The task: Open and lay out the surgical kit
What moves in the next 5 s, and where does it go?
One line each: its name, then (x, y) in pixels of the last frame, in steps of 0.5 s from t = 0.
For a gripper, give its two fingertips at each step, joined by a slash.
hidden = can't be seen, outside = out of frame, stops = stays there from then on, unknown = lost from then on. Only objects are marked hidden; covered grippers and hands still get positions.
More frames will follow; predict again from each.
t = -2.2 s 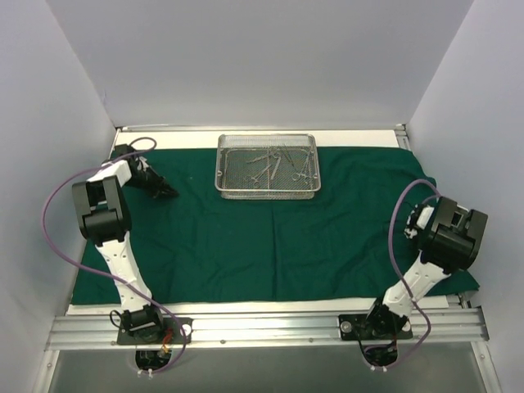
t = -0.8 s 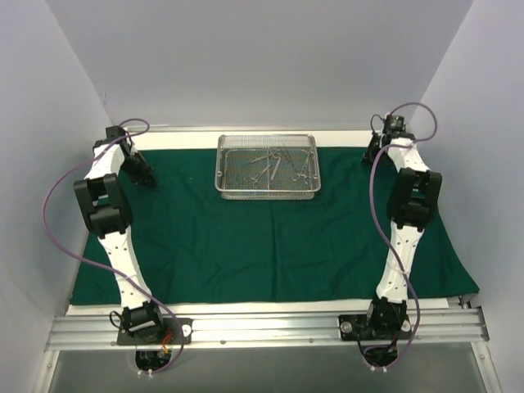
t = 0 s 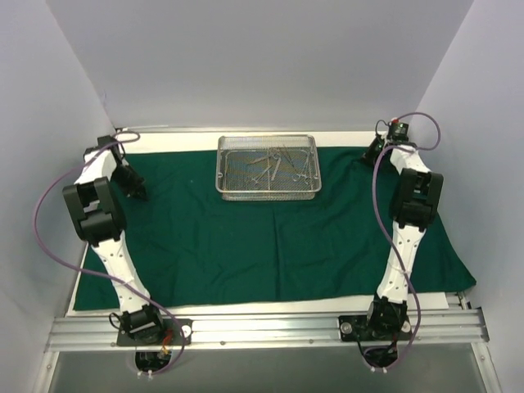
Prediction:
left gripper: (148, 197)/(145, 200) (144, 189)/(142, 192) (142, 193)/(139, 196) (140, 211)/(137, 214) (138, 230)/(136, 232) (140, 241)/(137, 244) (140, 248)/(138, 251) (133, 243)/(130, 245) (132, 218)/(130, 221) (142, 185)/(139, 187) (142, 178)/(139, 180)
right gripper: (362, 159)/(364, 161) (359, 160)/(362, 163) (357, 164)/(359, 166) (360, 186)/(362, 188) (363, 209)/(365, 212) (367, 229)/(370, 231) (369, 235)/(371, 238) (370, 227)/(373, 230) (373, 198)/(375, 201) (367, 171)/(370, 174) (365, 168)/(368, 170)

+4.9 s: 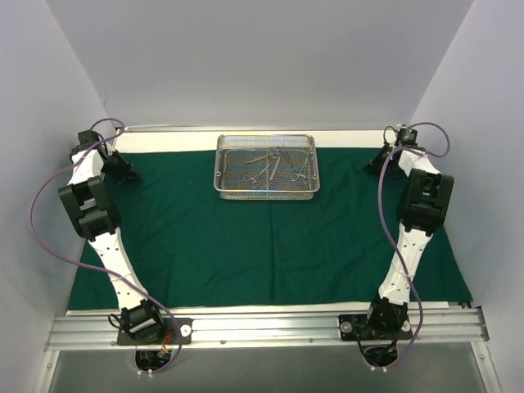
wire mesh instrument tray: (266, 167) (266, 167) (266, 167) (266, 167) (266, 167) (267, 167) (257, 168) (204, 180) (178, 193) (170, 198) (163, 204)
long steel ring-handled forceps: (303, 170) (303, 170) (303, 170) (303, 170) (303, 170) (303, 169) (293, 171) (247, 187) (221, 197) (214, 201) (208, 205)
small steel scissors: (258, 174) (258, 174) (258, 174) (258, 174) (258, 174) (258, 175) (248, 176) (195, 189) (171, 203) (164, 208) (160, 214)
left gripper: (142, 178)/(139, 180) (141, 179)/(138, 182) (140, 160)/(130, 170) (193, 144)/(180, 156) (221, 148)/(205, 159) (225, 158)/(213, 162) (210, 161)/(207, 163) (155, 169)/(151, 171) (128, 183)/(125, 186) (122, 191)/(119, 193) (122, 183)/(106, 190)
right gripper: (364, 169)/(367, 171) (370, 162)/(372, 165) (361, 145)/(374, 154) (326, 140)/(344, 150) (307, 146)/(327, 155) (304, 156)/(320, 161) (301, 159)/(305, 160) (254, 174)/(258, 176) (229, 185)/(232, 186) (217, 187)/(221, 188) (206, 185)/(224, 187)

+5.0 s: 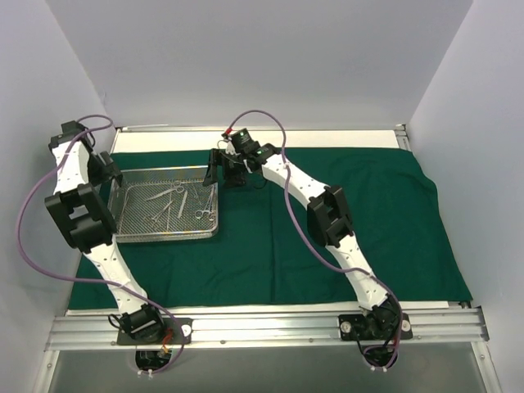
long steel ring-handled forceps: (207, 205) (207, 205) (207, 205) (207, 205) (207, 205) (206, 205) (205, 204) (203, 203) (193, 187) (182, 206) (189, 224)
left gripper: (122, 182)/(105, 189) (153, 160)/(135, 167) (187, 174)/(173, 180) (197, 198)/(185, 202) (199, 209)/(189, 212) (196, 210)/(188, 212) (194, 210)/(189, 211) (192, 210)/(189, 210) (180, 192)/(177, 193) (179, 188)/(175, 188) (185, 196)/(172, 198)
right gripper: (205, 185)/(224, 187) (249, 174)/(270, 177) (287, 172)/(306, 175) (296, 175)/(315, 179) (300, 177)/(318, 182) (299, 178)/(317, 183) (299, 177)/(317, 182) (299, 176)/(317, 181) (261, 159)/(279, 165) (215, 155)/(232, 164) (206, 172)/(222, 180)

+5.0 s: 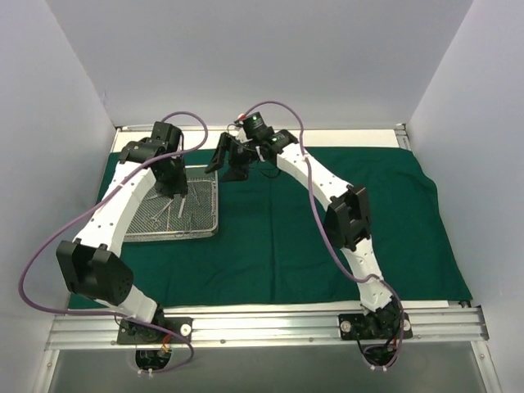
long steel ring-handled forceps: (189, 224) (189, 224) (189, 224) (189, 224) (193, 199) (224, 158) (235, 151) (251, 153) (303, 170) (356, 193) (371, 208)
left gripper: (185, 196)/(172, 198) (197, 205)/(178, 207) (197, 217)/(181, 221) (193, 225)/(188, 226) (195, 193)/(192, 194) (229, 147)/(227, 151) (239, 139)/(237, 143) (234, 130)/(227, 137) (206, 129)/(183, 144) (197, 156)/(168, 165) (189, 170)/(161, 178)
right gripper: (206, 172)/(222, 180) (284, 150)/(299, 162) (284, 160)/(300, 172) (285, 161)/(300, 173) (279, 156)/(294, 167) (231, 150)/(239, 158) (228, 146)/(234, 154) (244, 150)/(246, 153) (298, 167)/(302, 168) (353, 189)/(357, 189) (367, 203)/(370, 204)

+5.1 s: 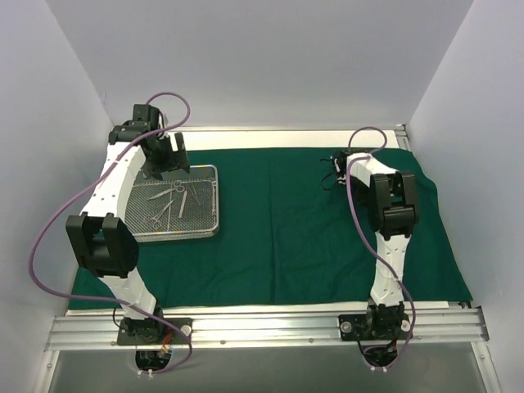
left gripper: (188, 172)/(160, 179) (186, 171)/(158, 179) (186, 171)/(158, 180) (184, 174)/(156, 183) (182, 174)/(155, 184) (180, 175)/(153, 185) (178, 176)/(151, 187) (175, 176)/(149, 188) (173, 177)/(147, 189) stops
right gripper: (368, 205)/(372, 205) (368, 207)/(373, 207) (366, 206)/(374, 205) (360, 202)/(375, 200) (363, 209)/(377, 207) (367, 217)/(379, 214) (372, 213)/(382, 210) (378, 204)/(387, 203) (383, 195)/(391, 195) (382, 194)/(389, 195) (377, 194)/(382, 195)

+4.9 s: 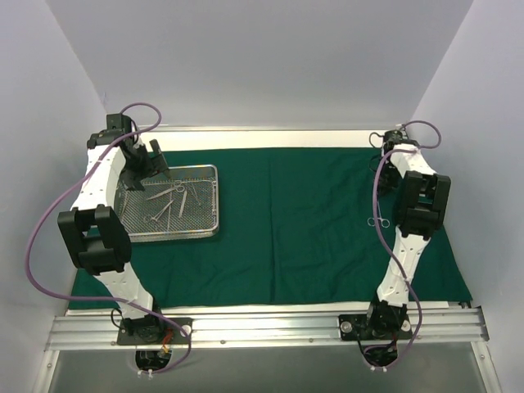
small steel scissors: (160, 214) (160, 214) (160, 214) (160, 214) (160, 214) (160, 214) (160, 214) (164, 206) (169, 194) (216, 182) (247, 176)
left gripper: (170, 178)/(144, 191) (170, 178)/(144, 191) (169, 180)/(142, 194) (161, 186)/(138, 195) (164, 199)/(145, 202) (172, 203)/(154, 205) (168, 206)/(162, 207) (168, 196)/(166, 196) (169, 181)/(167, 182) (214, 169)/(212, 172) (244, 160)/(242, 163)
right gripper: (378, 194)/(384, 195) (370, 192)/(376, 193) (355, 183)/(361, 184) (334, 191)/(341, 192) (319, 192)/(325, 193) (320, 192)/(325, 193) (322, 194)/(328, 195) (317, 191)/(323, 192) (310, 186)/(315, 188) (266, 174)/(273, 177) (243, 165)/(250, 170)

